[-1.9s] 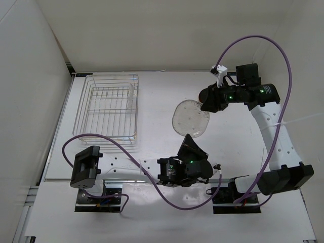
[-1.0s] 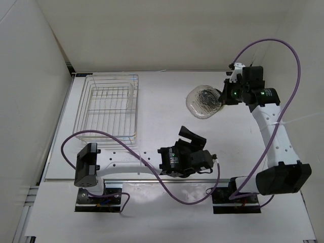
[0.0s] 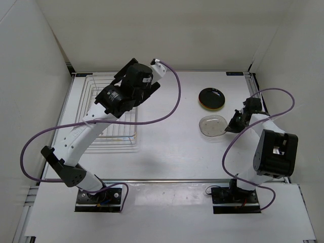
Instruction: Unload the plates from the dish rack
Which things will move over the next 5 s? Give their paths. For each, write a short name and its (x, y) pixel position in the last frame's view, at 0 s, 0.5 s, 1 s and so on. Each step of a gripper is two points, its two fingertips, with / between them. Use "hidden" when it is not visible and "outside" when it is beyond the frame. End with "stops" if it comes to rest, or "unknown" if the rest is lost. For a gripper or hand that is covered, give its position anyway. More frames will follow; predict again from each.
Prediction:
clear textured glass plate: hidden hidden hidden (130, 97) (130, 97) (130, 97) (130, 97) (130, 97) (130, 96) (131, 92) (151, 101)
robot's left gripper: (125, 74)/(140, 88) (124, 74)/(139, 88) (122, 74)/(137, 88) (113, 75)/(131, 86) (116, 83)/(132, 87) (123, 93)/(135, 92) (126, 93)/(135, 92) (132, 96)/(134, 95) (134, 95)/(134, 95) (135, 86)/(135, 86) (155, 100)/(155, 100)
robot's right gripper: (227, 130)/(227, 130) (226, 133)/(226, 133) (224, 132)/(228, 135) (231, 123)/(241, 131) (235, 108)/(251, 113) (231, 111)/(249, 113) (232, 111)/(250, 113) (232, 112)/(250, 113) (231, 113)/(249, 115) (230, 113)/(248, 115) (226, 104)/(242, 106)

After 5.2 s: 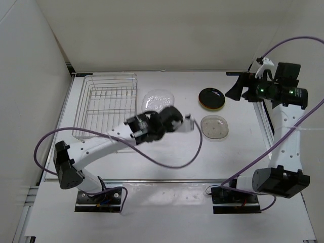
clear textured glass plate: (158, 103) (182, 117) (190, 122) (190, 124) (193, 123) (195, 121) (199, 116) (213, 111) (219, 114) (217, 120) (216, 124)
robot's left gripper: (159, 116)/(159, 116) (181, 134)/(181, 135) (181, 136)/(181, 136) (183, 137)/(183, 137) (186, 136)/(185, 136) (187, 134)/(187, 134) (190, 122)/(180, 135) (159, 75)/(161, 94) (92, 38)/(117, 55) (120, 46)/(137, 65) (119, 44)/(137, 63)
robot's right gripper: (226, 94)/(241, 95) (210, 104)/(223, 94) (212, 106)/(227, 95) (207, 109)/(219, 99) (206, 112)/(214, 104) (207, 113)/(208, 113) (208, 114)/(208, 114) (228, 115)/(228, 115) (231, 117)/(231, 117) (229, 119)/(229, 119) (229, 125)/(229, 125)

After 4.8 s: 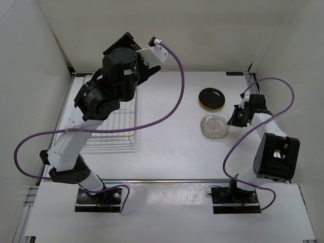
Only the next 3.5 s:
robot's left gripper: (119, 44)/(138, 63) (117, 44)/(136, 62) (118, 44)/(137, 63) (119, 44)/(139, 63) (114, 51)/(134, 66) (106, 85)/(123, 94) (90, 89)/(107, 89) (89, 89)/(105, 87)
robot's right gripper: (229, 123)/(229, 123) (229, 125)/(229, 125) (228, 125)/(230, 125) (223, 124)/(233, 127) (233, 117)/(249, 122) (249, 102)/(269, 106) (256, 108)/(275, 114) (256, 110)/(275, 116)

